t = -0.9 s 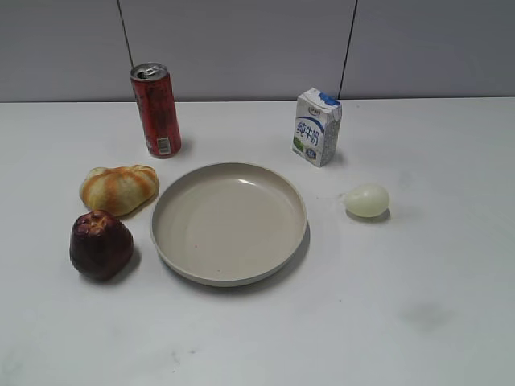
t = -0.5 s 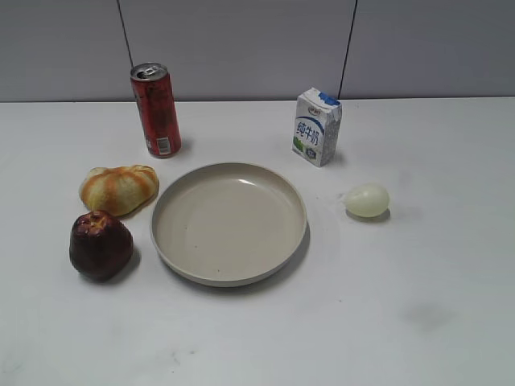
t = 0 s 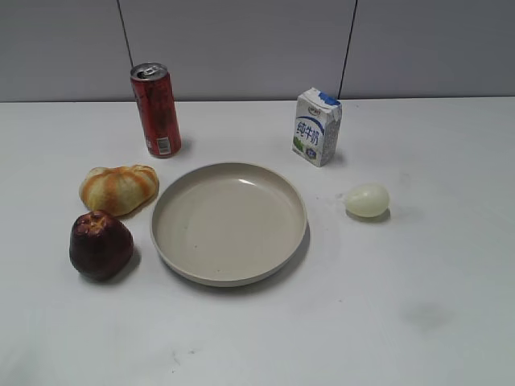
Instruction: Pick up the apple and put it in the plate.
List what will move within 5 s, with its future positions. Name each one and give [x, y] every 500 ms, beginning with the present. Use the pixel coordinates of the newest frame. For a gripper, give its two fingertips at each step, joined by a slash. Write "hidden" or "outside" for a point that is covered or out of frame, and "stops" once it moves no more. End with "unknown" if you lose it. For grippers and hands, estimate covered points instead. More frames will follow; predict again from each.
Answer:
dark red apple: [101, 245] [101, 245] [101, 245] [102, 244] [104, 210] [139, 200] [195, 207] [218, 209] stops
robot's left gripper: outside outside/[11, 127] [59, 201]/[105, 218] [78, 228]/[120, 247] [73, 234]/[109, 251] [135, 130]/[174, 130] [199, 187]/[235, 193] [198, 188]/[239, 196] [166, 85]/[213, 95] outside/[32, 85] outside

